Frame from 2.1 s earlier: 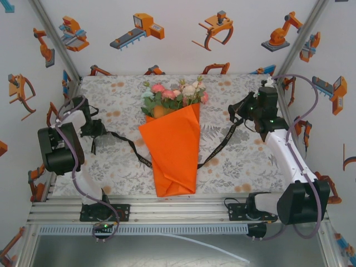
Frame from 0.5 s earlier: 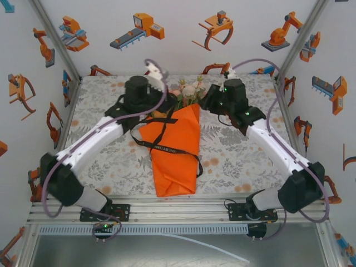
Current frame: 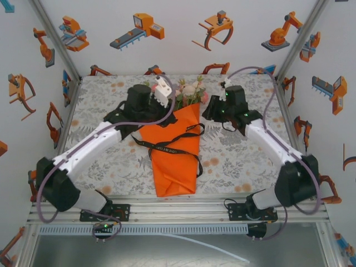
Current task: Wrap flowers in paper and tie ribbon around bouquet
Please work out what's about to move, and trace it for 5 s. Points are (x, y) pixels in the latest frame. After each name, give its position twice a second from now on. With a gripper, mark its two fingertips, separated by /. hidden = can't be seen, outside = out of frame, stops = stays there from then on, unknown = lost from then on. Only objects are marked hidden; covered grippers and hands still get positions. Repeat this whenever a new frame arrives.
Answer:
robot's left gripper: (169, 104)/(176, 110) (152, 115)/(158, 121) (161, 123)/(165, 129) (164, 127)/(168, 133) (168, 141)/(172, 149) (167, 140)/(171, 150) (170, 143)/(170, 144) (176, 139)/(177, 140) (179, 138)/(184, 145) (180, 141)/(182, 145) (183, 140)/(183, 140)
robot's right gripper: (206, 107)/(214, 108) (197, 118)/(202, 119) (202, 97)/(202, 97) (212, 97)/(212, 97) (211, 99)/(211, 99) (210, 99)/(210, 99) (211, 98)/(211, 98) (204, 100)/(204, 100) (200, 99)/(200, 99) (200, 96)/(200, 96) (190, 118)/(199, 120)

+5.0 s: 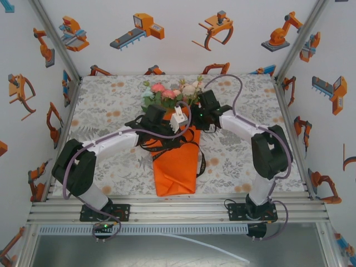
robot's left gripper: (183, 139)/(183, 139) (183, 138)/(183, 138) (182, 138)/(182, 138) (180, 136)/(180, 136) (180, 135)/(180, 135) (180, 133)/(180, 134) (160, 125)/(166, 126) (162, 146)/(167, 140) (173, 144)/(173, 143) (176, 135)/(176, 135) (177, 134)/(177, 134)
robot's right gripper: (190, 118)/(199, 121) (190, 128)/(197, 123) (177, 140)/(179, 130) (180, 145)/(183, 135) (178, 148)/(182, 139) (178, 147)/(178, 147) (178, 145)/(178, 145) (178, 144)/(178, 144) (178, 143)/(178, 142) (189, 139)/(196, 131) (180, 143)/(183, 139)

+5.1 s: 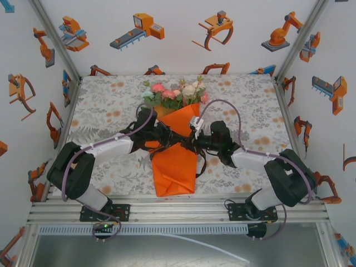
black lettered ribbon: (171, 146) (172, 144) (170, 142) (171, 139) (173, 137) (176, 137) (178, 139) (181, 142) (183, 145) stops
robot's left gripper: (177, 133)/(177, 133) (152, 120)/(160, 115) (139, 132)/(148, 128) (135, 137)/(143, 132) (135, 135)/(142, 130) (135, 135)/(142, 130) (133, 135)/(140, 130) (138, 124)/(147, 124) (145, 142)/(151, 153) (153, 145)/(155, 148) (145, 141)/(145, 141)
robot's right gripper: (181, 138)/(181, 138) (182, 118)/(182, 118) (184, 94)/(184, 94) (194, 75)/(194, 75) (201, 62)/(201, 62) (214, 59)/(214, 59) (227, 57)/(227, 57) (228, 86)/(228, 86) (233, 93)/(233, 93) (235, 94)/(235, 94) (251, 107)/(251, 107)

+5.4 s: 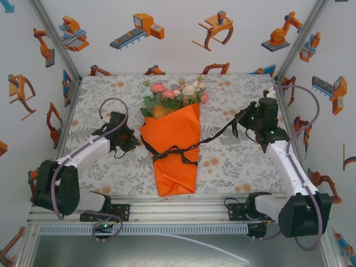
orange-wrapped flower bouquet: (174, 133) (174, 133) (174, 133) (174, 132) (173, 128) (172, 124) (173, 125) (173, 125) (174, 120) (175, 115) (175, 114)
black lettered ribbon: (184, 148) (184, 148) (183, 149) (181, 152) (178, 153) (176, 152) (175, 152) (175, 151) (174, 147) (174, 144) (175, 145)
robot's left gripper: (128, 140)/(132, 137) (132, 144)/(136, 137) (135, 146)/(135, 146) (111, 150)/(111, 150) (84, 158)/(84, 158) (71, 166)/(71, 166) (80, 131)/(86, 120) (142, 139)/(153, 149) (149, 146)/(154, 155) (137, 140)/(137, 140) (133, 130)/(142, 133)
robot's right gripper: (244, 110)/(244, 110) (241, 109)/(241, 109) (242, 109)/(242, 109) (269, 120)/(269, 120) (286, 141)/(286, 141) (291, 142)/(291, 142) (266, 112)/(273, 123) (192, 147)/(201, 140) (184, 151)/(187, 147) (202, 144)/(202, 144) (203, 130)/(209, 131)

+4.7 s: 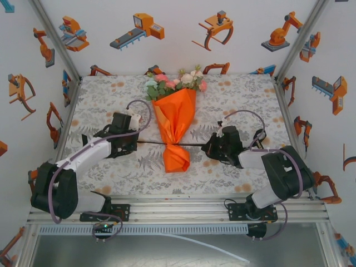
robot's left gripper: (135, 138)/(135, 138) (132, 119)/(143, 124) (132, 133)/(143, 145) (134, 140)/(144, 156) (137, 146)/(143, 158) (139, 147)/(139, 148) (145, 119)/(145, 119) (154, 125)/(154, 125) (153, 123)/(153, 123) (154, 120)/(154, 120) (155, 118)/(155, 118)
robot's right gripper: (207, 141)/(207, 141) (210, 122)/(218, 121) (204, 145)/(212, 139) (199, 147)/(199, 147) (198, 137)/(198, 137) (198, 139)/(198, 139) (198, 134)/(198, 134) (187, 119)/(187, 119) (146, 117)/(151, 114) (167, 114)/(172, 110) (158, 120)/(160, 118)

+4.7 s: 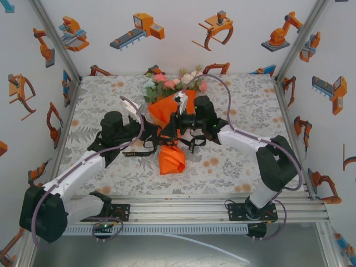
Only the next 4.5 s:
robot's left gripper: (155, 119)/(155, 119) (143, 113)/(153, 117) (137, 132)/(147, 131) (144, 136)/(144, 136) (145, 117)/(145, 117) (151, 129)/(151, 129) (155, 133)/(156, 133) (140, 123)/(151, 125) (148, 127)/(157, 129) (155, 133)/(155, 133)
robot's right gripper: (160, 123)/(165, 119) (159, 119)/(159, 119) (164, 126)/(164, 126) (165, 125)/(165, 125) (166, 123)/(166, 123) (171, 117)/(171, 117) stops

